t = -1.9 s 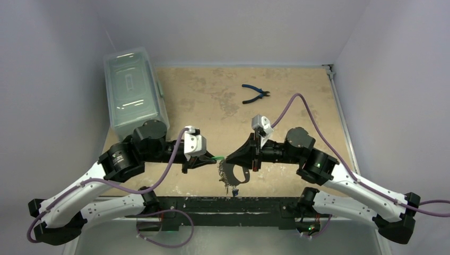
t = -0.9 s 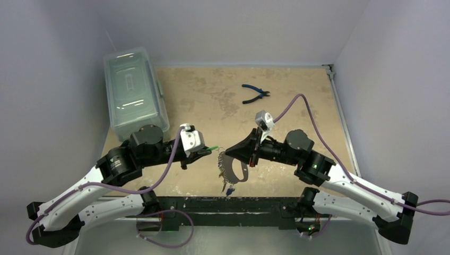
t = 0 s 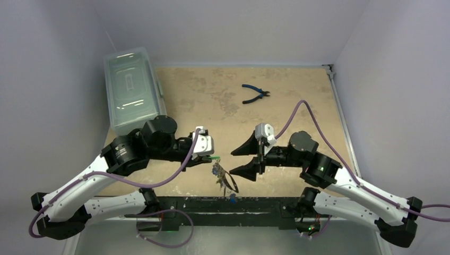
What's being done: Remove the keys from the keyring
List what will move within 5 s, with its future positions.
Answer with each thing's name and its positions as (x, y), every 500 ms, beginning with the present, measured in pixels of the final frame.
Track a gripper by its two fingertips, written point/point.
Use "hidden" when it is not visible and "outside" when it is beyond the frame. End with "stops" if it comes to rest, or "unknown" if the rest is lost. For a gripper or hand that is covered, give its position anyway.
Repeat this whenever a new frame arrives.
green-capped key: (213, 158) (215, 165) (217, 167) (216, 168) (212, 159) (213, 152) (214, 150) stops
metal keyring holder with keys: (224, 179) (218, 176) (226, 184) (221, 186) (219, 175) (222, 167) (224, 169) (222, 169) (222, 165) (223, 169) (219, 168)
robot's left gripper: (212, 159)/(212, 161) (214, 166)/(214, 167) (215, 168)/(215, 170) (215, 168)/(215, 170) (211, 160)/(211, 161) (212, 150)/(212, 152) stops
robot's right gripper: (229, 171)/(231, 153) (226, 174)/(226, 156) (223, 177)/(221, 164) (219, 176)/(219, 172) (221, 164)/(221, 163) (225, 152)/(225, 152) (225, 152)/(226, 152) (226, 151)/(226, 150) (226, 148)/(226, 148) (221, 151)/(221, 151) (219, 153)/(220, 150)

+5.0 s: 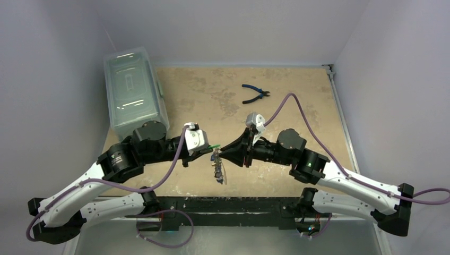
green-capped key: (213, 147) (214, 151) (214, 154) (213, 156) (211, 156) (214, 152) (214, 149) (214, 150) (218, 152) (222, 155) (222, 158)
metal keyring holder with keys: (219, 168) (217, 163) (218, 176) (217, 173) (221, 174) (224, 173) (220, 168) (221, 173) (223, 178) (227, 177) (225, 179)
robot's left gripper: (213, 148)/(213, 149) (210, 151)/(210, 153) (211, 156)/(211, 157) (211, 157)/(211, 158) (194, 133)/(201, 159) (193, 129)/(205, 154) (207, 138)/(213, 153) (216, 145)/(217, 153) (217, 151)/(217, 152) (224, 155)/(224, 157) (224, 158)/(224, 160)
robot's right gripper: (219, 154)/(220, 150) (219, 159)/(224, 142) (215, 162)/(217, 148) (214, 159)/(214, 153) (217, 156)/(217, 156) (219, 153)/(220, 152) (218, 151)/(218, 150) (218, 151)/(218, 150) (218, 155)/(218, 150) (219, 163)/(220, 150) (222, 164)/(223, 155)

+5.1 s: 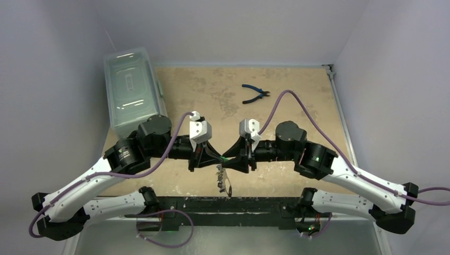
green-capped key: (222, 159) (222, 155) (224, 148) (225, 142) (222, 141) (221, 141) (221, 142) (224, 141) stops
metal keyring holder with keys: (224, 180) (225, 175) (226, 171) (226, 168) (225, 165) (223, 168) (223, 168) (224, 165) (229, 165) (229, 163) (225, 166)
robot's left gripper: (224, 160)/(224, 161) (223, 161)/(224, 162) (217, 145)/(220, 161) (216, 144)/(219, 156) (218, 150)/(220, 159) (220, 150)/(221, 158) (221, 152)/(222, 154) (219, 149)/(219, 150) (216, 142)/(219, 154) stops
robot's right gripper: (222, 164)/(223, 155) (221, 164)/(221, 160) (223, 159)/(223, 159) (226, 146)/(226, 146) (222, 146)/(223, 145) (221, 146)/(222, 145) (220, 146)/(221, 146) (224, 145)/(225, 145) stops

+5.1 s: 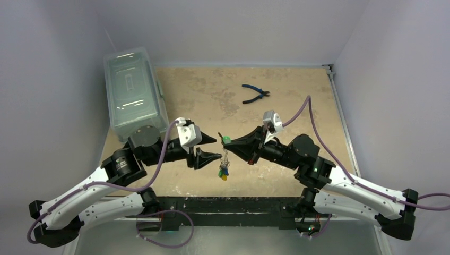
green-capped key: (225, 139) (220, 149) (222, 144) (226, 137) (229, 134) (226, 140) (225, 143) (224, 144) (225, 144) (230, 142) (238, 130)
metal keyring holder with keys: (224, 166) (224, 173) (226, 168) (229, 160) (231, 158) (229, 164) (228, 167) (225, 168) (226, 170) (227, 169) (237, 155)
robot's left gripper: (218, 141)/(222, 155) (218, 148)/(219, 160) (218, 151)/(219, 160) (215, 146)/(217, 155) (221, 146)/(222, 155) (221, 149)/(221, 155) (223, 149)/(224, 156) (223, 154)/(223, 155) (220, 150)/(220, 151) (221, 148)/(221, 150) (223, 142)/(226, 154)
robot's right gripper: (225, 144)/(225, 143) (220, 153)/(220, 152) (220, 152)/(220, 152) (226, 141)/(226, 141) (229, 137)/(229, 137) (225, 145)/(225, 145) (223, 149)/(223, 149) (223, 149)/(223, 148) (224, 149)/(224, 148) (226, 149)/(226, 149) (239, 132)/(239, 132)

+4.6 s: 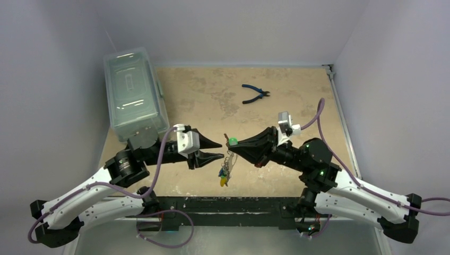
green-capped key: (231, 140) (240, 126) (240, 122) (239, 119) stops
metal keyring holder with keys: (227, 168) (240, 151) (238, 148) (237, 146) (239, 145) (238, 146) (233, 147) (235, 148) (233, 144) (229, 145) (229, 145)
robot's left gripper: (224, 146)/(225, 154) (221, 138)/(225, 150) (225, 136)/(229, 147) (229, 132)/(234, 141) (232, 128)/(238, 136) (230, 128)/(232, 131) (231, 131)/(231, 132) (228, 133)/(229, 134) (226, 130)/(230, 138) (226, 124)/(233, 136) (226, 123)/(233, 131)
robot's right gripper: (230, 145)/(230, 145) (240, 129)/(240, 129) (238, 128)/(238, 127) (238, 124)/(238, 124) (235, 124)/(235, 124) stops

